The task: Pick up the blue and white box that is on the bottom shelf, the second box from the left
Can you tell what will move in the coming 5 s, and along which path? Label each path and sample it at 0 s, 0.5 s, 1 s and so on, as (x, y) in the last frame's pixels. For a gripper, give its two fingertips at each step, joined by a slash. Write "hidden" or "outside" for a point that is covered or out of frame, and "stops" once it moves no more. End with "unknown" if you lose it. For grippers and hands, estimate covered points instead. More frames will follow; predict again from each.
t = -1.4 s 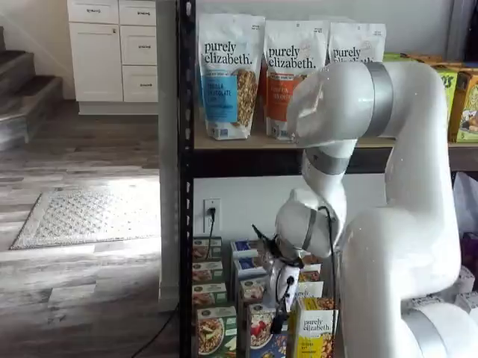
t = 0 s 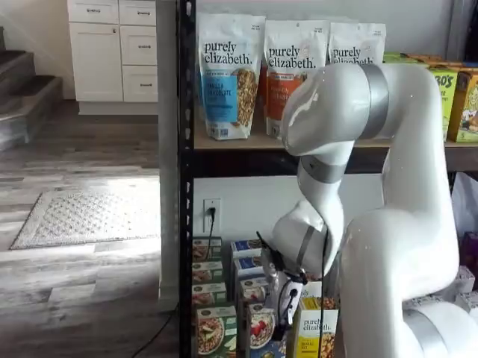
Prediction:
robot gripper: (277, 339)/(273, 324) (282, 336)/(277, 320) (280, 328)/(276, 313) (277, 323)/(273, 309) (277, 326)/(272, 311) (276, 328)/(272, 313) (276, 326)/(272, 312) (276, 324)/(271, 310) (276, 329)/(272, 314) (275, 331)/(271, 318) (273, 331)/(270, 320)

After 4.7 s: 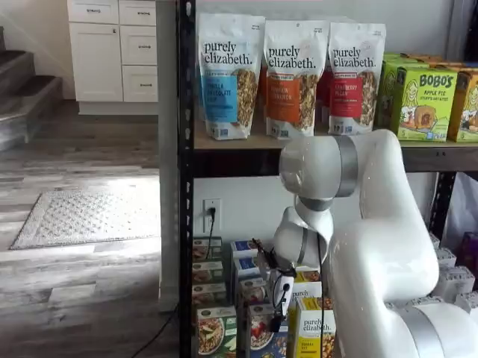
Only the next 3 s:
blue and white oatmeal box: (267, 336) (267, 338) (268, 339) (269, 342) (271, 348) (276, 351) (280, 349)
robot gripper: (273, 331)/(270, 319) (273, 331)/(270, 321) (273, 332)/(270, 322) (274, 334)/(271, 325) (276, 340)/(274, 331) (280, 342)/(278, 333) (284, 339)/(282, 329)

